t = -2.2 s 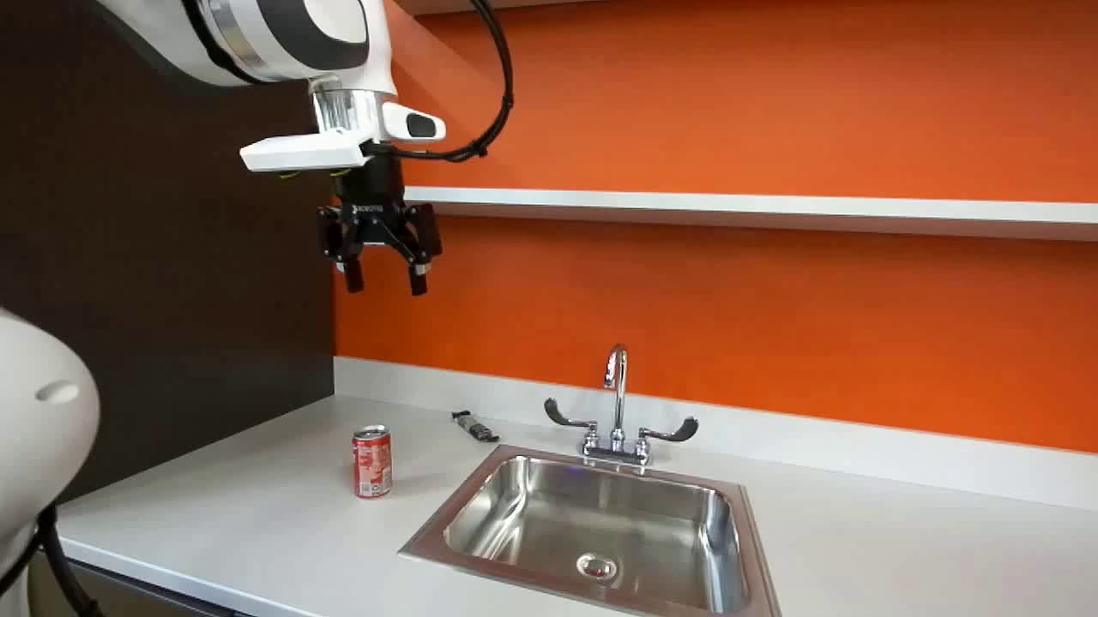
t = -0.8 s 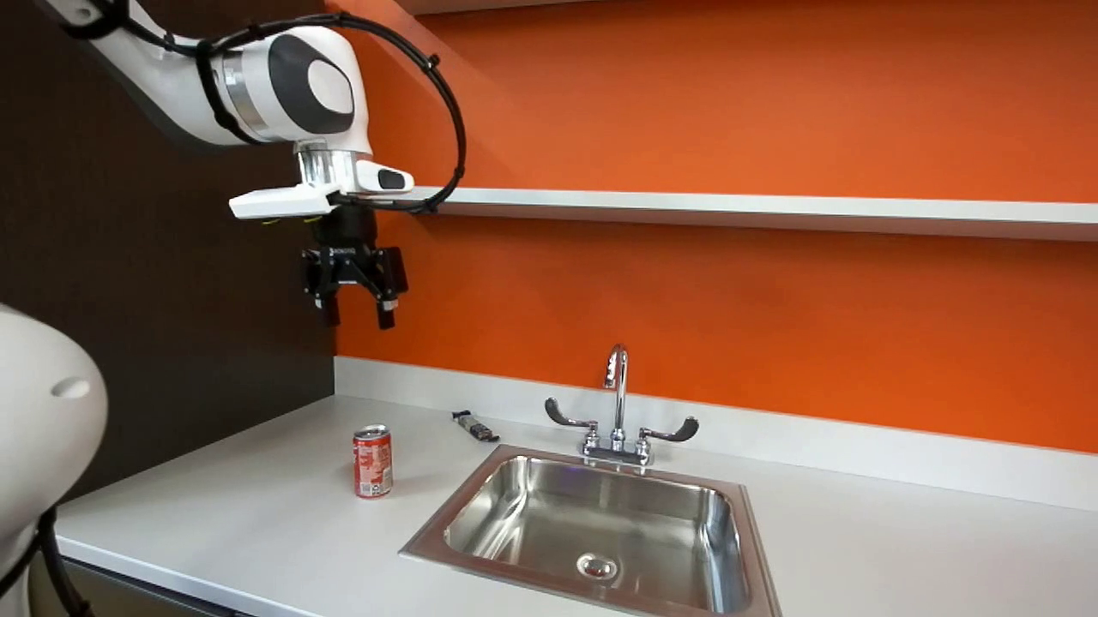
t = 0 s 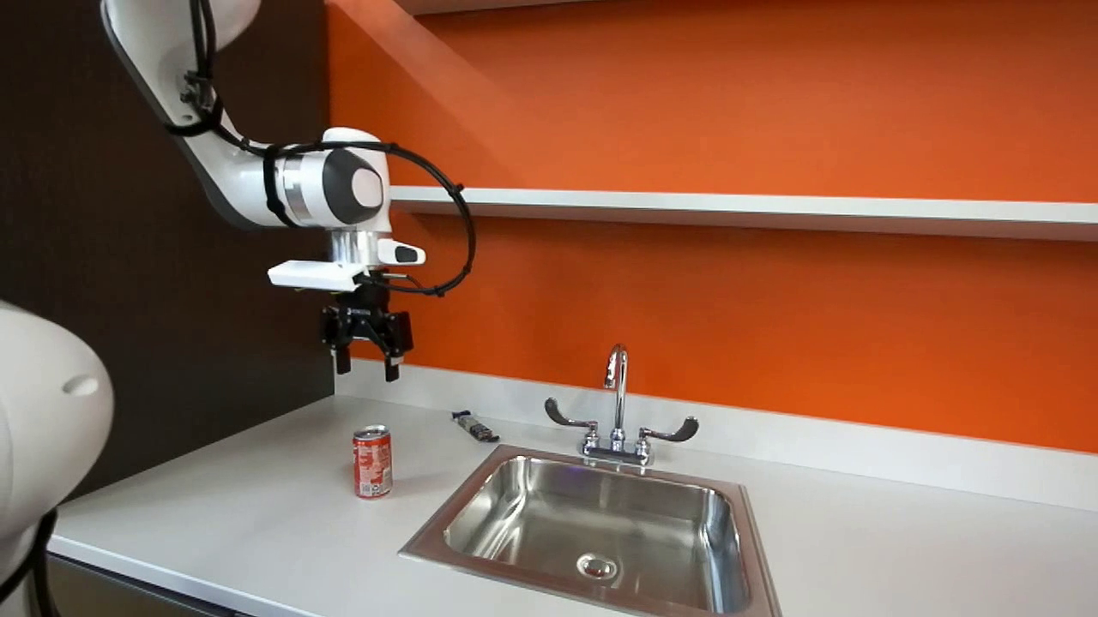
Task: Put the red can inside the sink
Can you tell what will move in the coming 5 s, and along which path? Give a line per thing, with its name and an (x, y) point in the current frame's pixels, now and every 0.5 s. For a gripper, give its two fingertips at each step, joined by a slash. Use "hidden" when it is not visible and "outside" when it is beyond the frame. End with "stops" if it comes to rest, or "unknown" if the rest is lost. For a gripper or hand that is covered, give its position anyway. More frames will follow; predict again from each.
red soda can: (372, 463) (372, 463) (372, 463) (372, 463) (372, 463) (372, 463) (372, 463) (373, 463) (376, 459) (399, 431) (422, 403)
gripper: (394, 377)/(347, 371) (389, 401)/(342, 394) (398, 426)/(354, 418) (406, 436)/(363, 427) (399, 440)/(355, 431) (391, 451)/(348, 442) (390, 452)/(347, 443) (386, 455)/(351, 448) (385, 454)/(357, 448) (399, 430)/(372, 424) (426, 398)/(400, 391)

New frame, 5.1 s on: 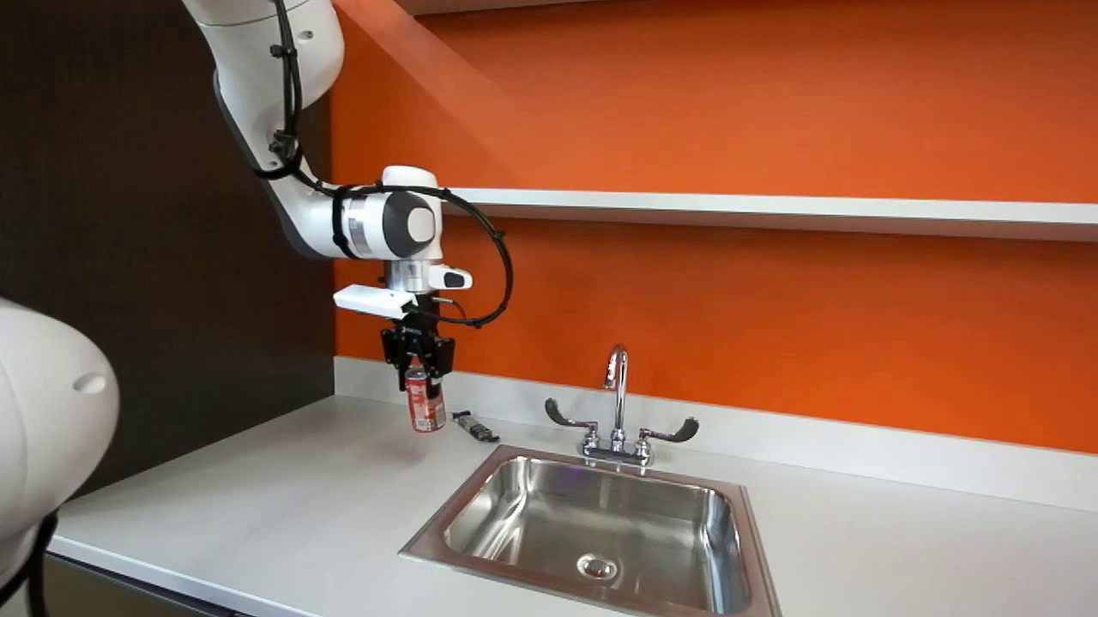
red soda can: (425, 399) (486, 422) (547, 446) (538, 487) (527, 521) (519, 536) stops
gripper: (434, 395)/(409, 389) (512, 401)/(488, 392) (553, 445)/(530, 433) (544, 491)/(524, 476) (531, 524)/(511, 508) (523, 541)/(504, 524) (521, 545)/(502, 528) (528, 543)/(499, 519) (537, 529)/(507, 504) (552, 494)/(520, 473) (550, 463)/(507, 448)

